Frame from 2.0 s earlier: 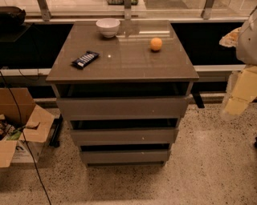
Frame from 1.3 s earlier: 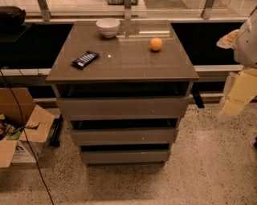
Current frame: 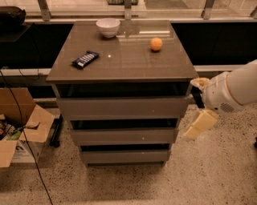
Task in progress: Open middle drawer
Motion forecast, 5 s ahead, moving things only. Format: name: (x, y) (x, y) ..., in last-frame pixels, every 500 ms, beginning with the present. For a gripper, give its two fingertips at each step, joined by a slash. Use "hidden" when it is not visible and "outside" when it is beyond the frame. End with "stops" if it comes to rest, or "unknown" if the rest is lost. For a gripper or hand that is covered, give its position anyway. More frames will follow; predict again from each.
robot gripper: (191, 82)/(185, 138) (189, 90)/(183, 138) (185, 96)/(177, 142) (179, 111)/(170, 156) (173, 119)/(162, 162) (167, 125)/(156, 164) (161, 130)/(149, 166) (160, 129)/(146, 164) (158, 127)/(143, 161) (157, 126)/(140, 158) (157, 126)/(139, 154)

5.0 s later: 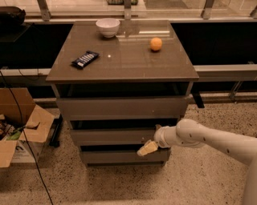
grey drawer: (124, 132) (124, 132) (124, 132) (124, 134) (124, 137) (124, 137) (124, 137) (124, 137) (124, 138) (124, 140) (124, 141)
robot gripper: (157, 126)/(139, 154) (155, 124)/(138, 149) (150, 123)/(137, 144) (147, 127)/(139, 141) (143, 133)/(141, 141) (143, 132)/(139, 143) (146, 125)/(136, 149) (147, 128)/(140, 150) (151, 134)/(149, 145) (152, 137)/(149, 149) (152, 139)/(149, 151)

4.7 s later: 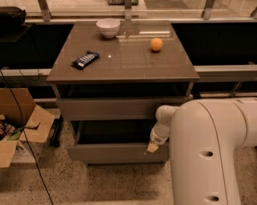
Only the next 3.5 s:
grey drawer: (124, 141) (124, 141) (124, 141) (124, 141) (124, 143) (124, 145) (124, 148) (124, 150)
robot gripper: (152, 139)/(149, 151) (152, 139)/(149, 151) (152, 139)/(149, 153) (157, 140)/(152, 164) (159, 144)/(154, 166) (159, 149)/(156, 166) (161, 154)/(159, 168) (162, 156)/(159, 174)

